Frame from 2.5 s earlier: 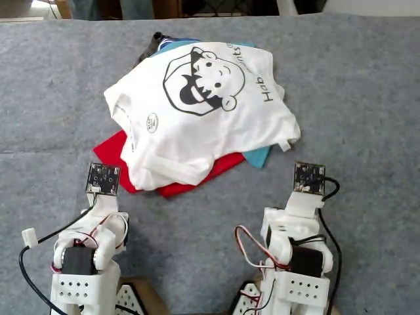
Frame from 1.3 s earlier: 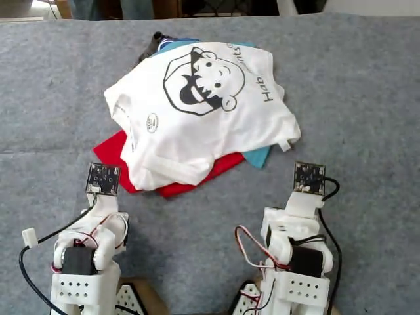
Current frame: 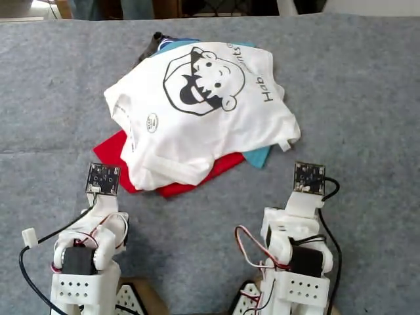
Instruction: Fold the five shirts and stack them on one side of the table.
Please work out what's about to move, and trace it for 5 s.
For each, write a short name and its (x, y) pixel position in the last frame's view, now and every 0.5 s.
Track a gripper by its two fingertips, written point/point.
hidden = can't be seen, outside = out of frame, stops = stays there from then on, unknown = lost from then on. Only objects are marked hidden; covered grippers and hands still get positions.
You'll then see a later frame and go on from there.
left gripper: (114, 223)/(108, 222) (114, 223)/(108, 222) (114, 223)/(108, 222) (114, 223)/(108, 222) (100, 222)/(94, 221) (64, 216)/(58, 217) (47, 214)/(39, 217) (44, 214)/(34, 219) (52, 215)/(34, 219) (45, 212)/(26, 217) (88, 203)/(61, 203)
right gripper: (286, 222)/(292, 223) (277, 211)/(289, 214) (268, 201)/(285, 204) (261, 187)/(284, 192) (250, 162)/(275, 161) (211, 154)/(235, 141) (193, 156)/(210, 137) (190, 162)/(197, 142) (189, 162)/(197, 157) (167, 140)/(173, 136) (169, 132)/(176, 128)

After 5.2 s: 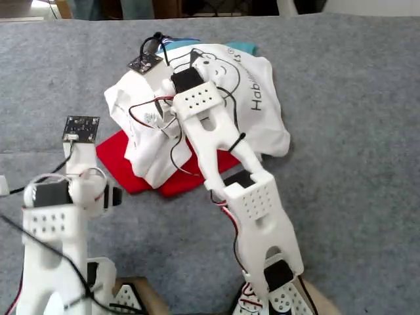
white printed shirt: (196, 111) (199, 109) (199, 109) (199, 108) (195, 105) (192, 116) (192, 133) stops
left gripper: (120, 197)/(89, 194) (151, 191)/(125, 181) (153, 170)/(136, 164) (155, 150)/(147, 147) (126, 136)/(120, 135) (129, 172)/(122, 169) (171, 206)/(130, 198) (111, 174)/(67, 185) (96, 185)/(64, 189) (96, 186)/(64, 189) (99, 189)/(64, 191)
right gripper: (178, 129)/(184, 126) (212, 110)/(219, 108) (239, 110)/(246, 109) (266, 110)/(274, 110) (266, 110)/(283, 111) (233, 105)/(251, 103) (185, 112)/(211, 103) (186, 141)/(203, 127) (207, 122)/(223, 116) (211, 109)/(234, 103) (210, 121)/(224, 116)

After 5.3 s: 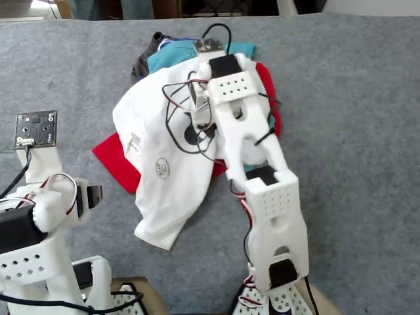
white printed shirt: (188, 136) (232, 118) (250, 126) (263, 141) (270, 150) (268, 150) stops
teal shirt: (207, 93) (207, 93) (207, 92) (207, 91) (206, 89) (193, 88) (137, 99) (61, 116) (28, 128) (24, 138) (20, 149)
left gripper: (102, 191)/(63, 192) (101, 187)/(63, 189) (128, 157)/(92, 158) (163, 119)/(129, 120) (176, 99)/(154, 99) (146, 104)/(140, 104) (75, 110)/(69, 112) (6, 123)/(2, 128) (25, 130)/(20, 135) (87, 116)/(72, 119) (150, 103)/(123, 103)
right gripper: (209, 129)/(216, 127) (284, 95)/(291, 96) (296, 115)/(303, 116) (292, 148)/(298, 149) (288, 170)/(294, 171) (285, 174)/(291, 175) stops

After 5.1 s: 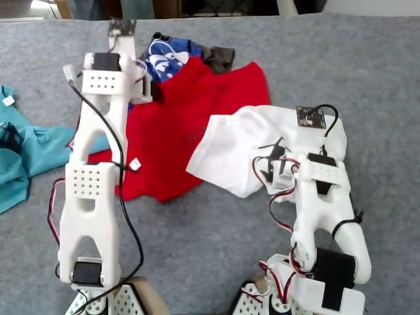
red shirt: (180, 131) (155, 123) (130, 114) (90, 109) (34, 126) (35, 135) (42, 138) (47, 140) (47, 140) (39, 140) (32, 141)
blue printed shirt: (173, 100) (170, 101) (166, 102) (164, 103) (164, 103) (164, 103) (165, 103) (166, 104) (149, 100) (70, 89) (13, 91)
dark gray shirt: (180, 100) (180, 100) (180, 100) (180, 100) (180, 100) (180, 100) (180, 100) (180, 100) (166, 102) (85, 104) (22, 110)
left gripper: (162, 100)/(133, 100) (120, 95)/(100, 95) (79, 90)/(68, 91) (33, 90)/(28, 92) (6, 127)/(5, 131) (53, 112)/(28, 122) (113, 124)/(85, 126) (157, 131)/(132, 129) (116, 115)/(110, 116) (43, 116)/(40, 119) outside

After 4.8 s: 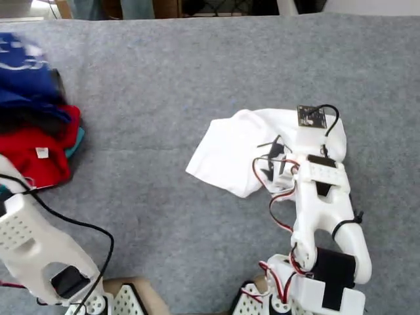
white printed shirt: (267, 153) (267, 153) (267, 153) (266, 150) (261, 146) (265, 147) stops
blue printed shirt: (16, 82) (23, 103) (36, 118) stops
dark gray shirt: (25, 106) (31, 115) (41, 123) stops
left gripper: (0, 123)/(0, 127) outside (45, 128)/(15, 139) (92, 130)/(56, 140) (152, 160)/(113, 168) (179, 151)/(142, 154) (200, 142)/(167, 143) (210, 134)/(183, 135) (220, 126)/(199, 127) (223, 126)/(208, 125) (223, 130)/(212, 128)
right gripper: (284, 175)/(291, 176) (284, 175)/(291, 176) (284, 172)/(291, 174) (282, 155)/(289, 156) (278, 121)/(285, 122) (291, 138)/(298, 140) (299, 148)/(306, 150) stops

